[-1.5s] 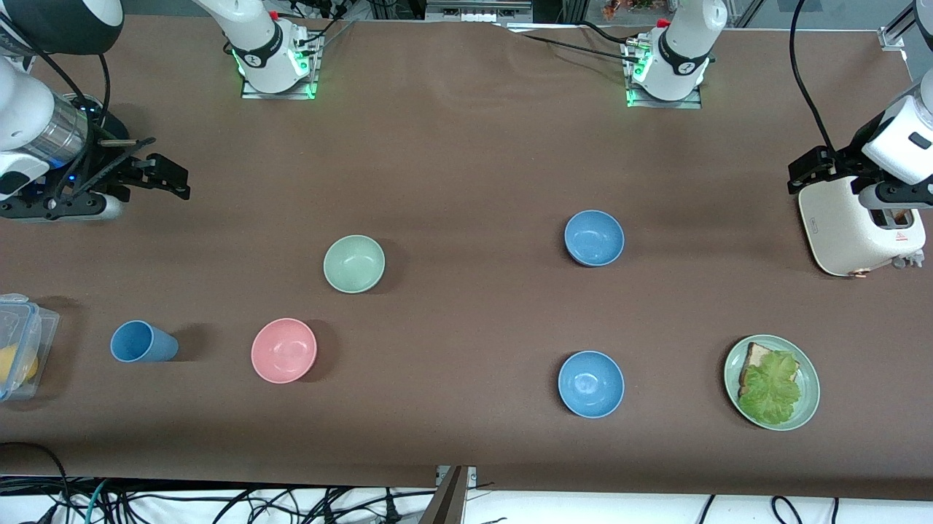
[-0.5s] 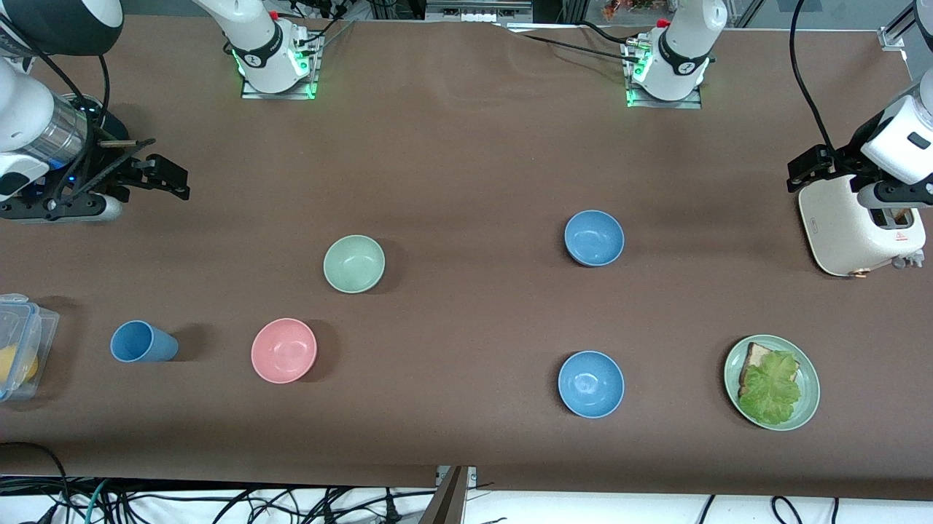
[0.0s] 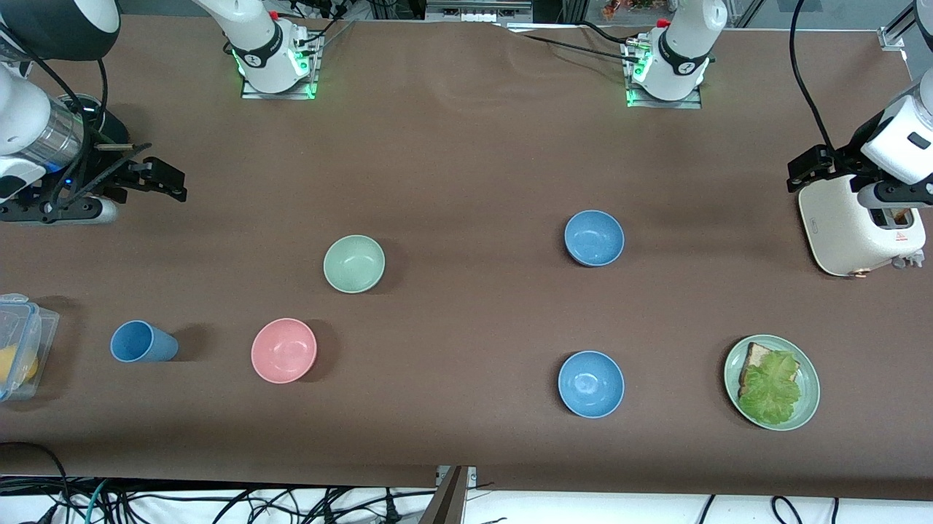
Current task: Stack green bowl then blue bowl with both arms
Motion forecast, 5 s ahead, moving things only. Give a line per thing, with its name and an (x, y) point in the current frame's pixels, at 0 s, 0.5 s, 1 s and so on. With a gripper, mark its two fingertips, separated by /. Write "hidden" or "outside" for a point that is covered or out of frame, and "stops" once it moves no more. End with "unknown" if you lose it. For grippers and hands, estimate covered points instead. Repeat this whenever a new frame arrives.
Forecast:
green bowl: (354, 263) (354, 263) (354, 263) (354, 263) (354, 263) (354, 263) (354, 263) (354, 263) (354, 263) (416, 258) (476, 255)
robot's right gripper: (129, 198)/(183, 197) (129, 199)/(182, 198) (129, 199)/(182, 198) (136, 205)/(189, 203) (142, 205)/(195, 202) (195, 224)/(244, 218) (285, 256)/(326, 251) (306, 266)/(341, 262) (324, 264)/(333, 263) (351, 264)/(353, 264) (468, 250)/(469, 250)

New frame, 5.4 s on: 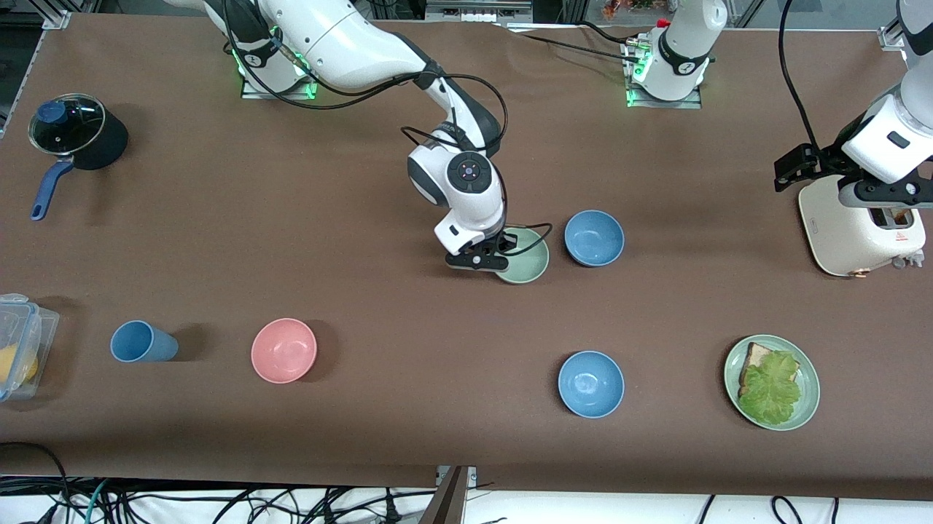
green bowl: (519, 255) (495, 282) (487, 285) stops
blue bowl: (593, 237) (593, 237) (593, 237) (593, 237) (593, 237) (593, 237) (593, 237) (594, 244) (552, 258) (500, 274) (488, 281)
robot's left gripper: (779, 186)/(837, 187) (781, 188)/(839, 188) (778, 188)/(835, 188) (710, 215)/(760, 221) (633, 266)/(673, 275) (603, 252)/(639, 262) (608, 253)/(623, 258) (618, 252)/(620, 253) (587, 268)/(589, 268) (521, 284)/(523, 284) (516, 285)/(524, 286)
robot's right gripper: (489, 254)/(491, 254) (465, 278)/(466, 278) (436, 285)/(459, 289) (282, 288)/(330, 295) (175, 210)/(225, 217) (136, 187)/(187, 192) (127, 187)/(181, 193) (114, 190)/(169, 197) stops

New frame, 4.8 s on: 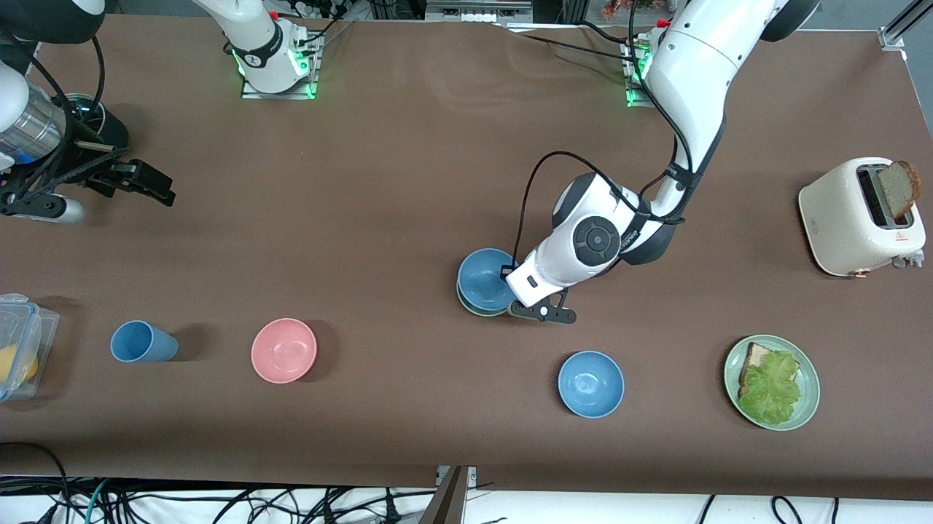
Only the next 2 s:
robot's left gripper: (517, 284)/(519, 285) (508, 286)/(534, 291) (565, 273)/(612, 278) (698, 226)/(755, 229) (750, 194)/(807, 196)

